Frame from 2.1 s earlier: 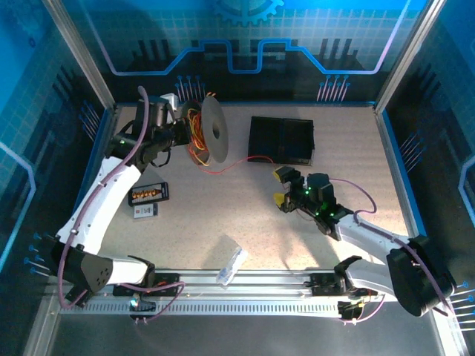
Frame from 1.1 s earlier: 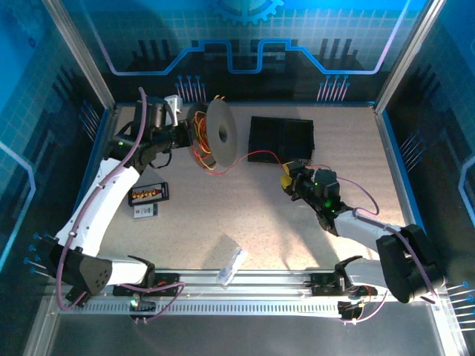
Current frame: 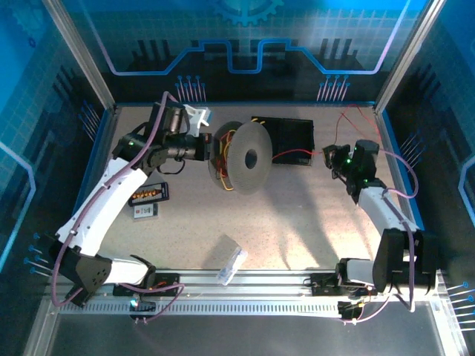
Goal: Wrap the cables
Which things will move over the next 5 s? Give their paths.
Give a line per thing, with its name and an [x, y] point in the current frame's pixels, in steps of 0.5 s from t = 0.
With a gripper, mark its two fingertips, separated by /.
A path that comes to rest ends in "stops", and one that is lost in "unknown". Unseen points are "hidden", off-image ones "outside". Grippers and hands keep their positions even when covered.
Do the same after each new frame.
grey cable spool: [240, 157] [252, 168] [251, 165] [234, 158] [215, 147] [203, 143] [200, 145] [197, 136] [190, 117] [192, 114] [199, 115]
red cable: [284, 151] [284, 136] [281, 119] [251, 114] [225, 119] [219, 140] [220, 151] [218, 143] [213, 124] [216, 127] [222, 136]
robot's left gripper: [220, 147]/[221, 147] [234, 156]/[235, 156] [236, 155]/[237, 155] [228, 154]/[229, 154] [199, 140]/[201, 139] [181, 137]/[182, 136] [178, 141]/[179, 140] [175, 133]/[176, 133] [167, 118]/[168, 117] [173, 116]/[174, 115] [180, 117]/[181, 117]
robot's right gripper: [324, 149]/[324, 150] [326, 109]/[327, 109] [306, 85]/[307, 86] [260, 94]/[260, 94] [228, 129]/[228, 129] [223, 170]/[224, 170] [226, 175]/[227, 175] [221, 171]/[223, 174] [217, 182]/[226, 186] [261, 181]/[274, 181] [280, 170]/[282, 183]

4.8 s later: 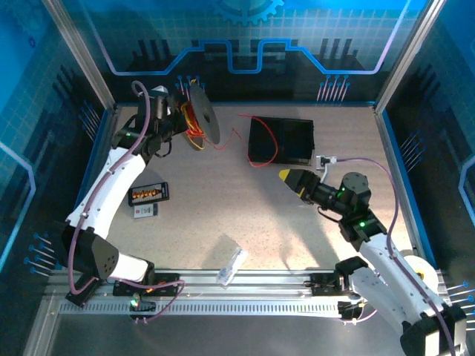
grey cable spool: [197, 116] [201, 115] [203, 115] [201, 113] [202, 111] [216, 111] [245, 133] [270, 159] [278, 168] [276, 167] [269, 161]
red cable: [221, 135] [223, 137] [224, 137] [231, 138] [239, 138] [256, 136] [284, 141] [297, 148] [299, 144] [287, 128] [265, 123]
robot's left gripper: [178, 117]/[179, 117] [183, 117]/[184, 117] [185, 117]/[186, 116] [187, 118]/[188, 118] [176, 105]/[177, 104] [187, 108]/[187, 107] [219, 125]/[220, 125] [253, 156]/[253, 156] [260, 165]/[261, 165] [261, 160]/[262, 160] [254, 154]/[255, 155]
robot's right gripper: [281, 173]/[287, 181] [275, 165]/[271, 179] [259, 163]/[256, 177] [257, 165]/[257, 167] [292, 166]/[292, 166] [319, 152]/[319, 153] [341, 136]/[342, 136] [361, 134]/[361, 134] [355, 114]/[355, 115] [307, 84]/[307, 85] [267, 91]/[267, 91]

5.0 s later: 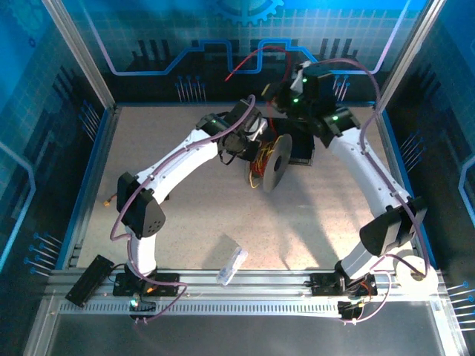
grey cable spool: [269, 161] [255, 153] [241, 145] [226, 145] [226, 143] [219, 137] [213, 131] [206, 126] [201, 122] stops
red cable: [265, 123] [249, 126] [232, 129] [230, 157] [235, 156] [228, 153] [220, 149] [212, 145] [209, 145] [212, 148] [213, 148]
robot's left gripper: [254, 154]/[254, 155] [234, 151]/[235, 151] [224, 143]/[225, 143] [205, 146]/[205, 145] [204, 145]/[205, 144] [202, 143]/[203, 142] [196, 138]/[196, 137] [190, 134]/[190, 133] [183, 129]/[184, 129] [185, 129]/[186, 128] [187, 129]/[188, 128]
robot's right gripper: [265, 91]/[266, 92] [245, 114]/[245, 114] [226, 125]/[226, 125] [240, 164]/[240, 164] [249, 164]/[249, 164] [245, 161]/[245, 162] [241, 160]/[244, 164] [249, 178]/[260, 185] [261, 191]/[278, 189] [234, 207]/[244, 197] [233, 193]/[240, 189]

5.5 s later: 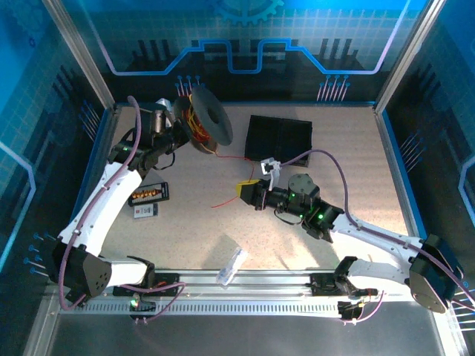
grey cable spool: [203, 120] [207, 117] [220, 122] [242, 135] [244, 141] [247, 147] [244, 144] [240, 141] [242, 143] [245, 146] [247, 149]
red cable: [214, 148] [218, 146] [228, 143] [241, 142] [245, 144] [249, 145] [245, 144] [241, 143] [242, 145] [245, 147] [246, 150]
robot's left gripper: [188, 129]/[189, 128] [190, 124]/[190, 123] [197, 126]/[197, 126] [221, 140]/[222, 140] [229, 145]/[230, 146] [222, 146]/[223, 147] [224, 143]/[225, 144] [218, 142]/[219, 143] [220, 142]/[221, 142] [219, 143]/[220, 144] [227, 150]/[228, 151]
robot's right gripper: [237, 186]/[240, 185] [245, 193]/[245, 193] [281, 166]/[281, 166] [297, 138]/[297, 138] [300, 143]/[301, 143] [288, 146]/[288, 147] [276, 130]/[276, 130] [258, 137]/[258, 137] [257, 136]/[257, 137] [259, 135]/[259, 135] [265, 134]/[265, 135]

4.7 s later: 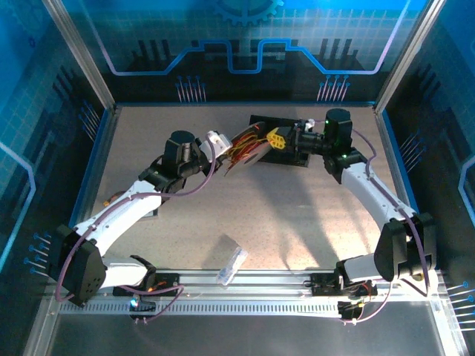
grey cable spool: [246, 147] [247, 150] [243, 157] [243, 163] [244, 162] [248, 163] [250, 166] stops
red cable: [246, 148] [246, 151] [242, 156] [242, 161] [243, 159] [246, 159] [247, 161] [247, 161] [246, 162] stops
robot's left gripper: [224, 148]/[225, 148] [228, 150]/[228, 151] [225, 155]/[225, 156] [225, 161]/[226, 162] [226, 156]/[227, 157] [230, 160]/[231, 161] stops
robot's right gripper: [268, 136]/[268, 137] [259, 138]/[259, 138] [255, 143]/[256, 143] [247, 140]/[257, 151] [248, 154]/[269, 168] [283, 137]/[294, 138] [279, 130]/[282, 132] [266, 138]/[268, 139] [254, 140]/[255, 141] [263, 138]/[272, 137] [278, 137]/[283, 138]

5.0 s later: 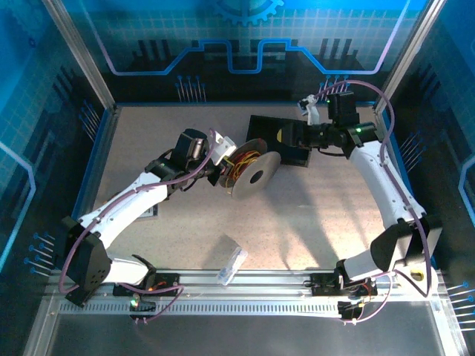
grey cable spool: [249, 168] [241, 160] [225, 156] [230, 164] [225, 168] [221, 165] [225, 168] [229, 170] stops
red cable: [243, 164] [233, 156] [217, 153] [220, 161] [217, 171] [217, 174] [221, 177] [226, 180] [229, 182] stops
robot's left gripper: [231, 164]/[232, 165] [222, 158]/[223, 158] [203, 161]/[204, 161] [206, 165]/[207, 166] [207, 174]/[208, 174] [204, 172]/[204, 172] [207, 176]/[208, 175] [196, 187]/[206, 175] [171, 185]/[189, 172] [153, 192]/[174, 184] [146, 179]/[171, 172]
robot's right gripper: [278, 137]/[283, 138] [287, 147]/[299, 147] [283, 168]/[298, 163] [275, 185]/[293, 173] [276, 192]/[295, 181] [273, 189]/[292, 179] [272, 190]/[292, 180] [271, 192]/[291, 183] [275, 201]/[295, 191] [284, 206]/[306, 195] [319, 171]/[344, 174]

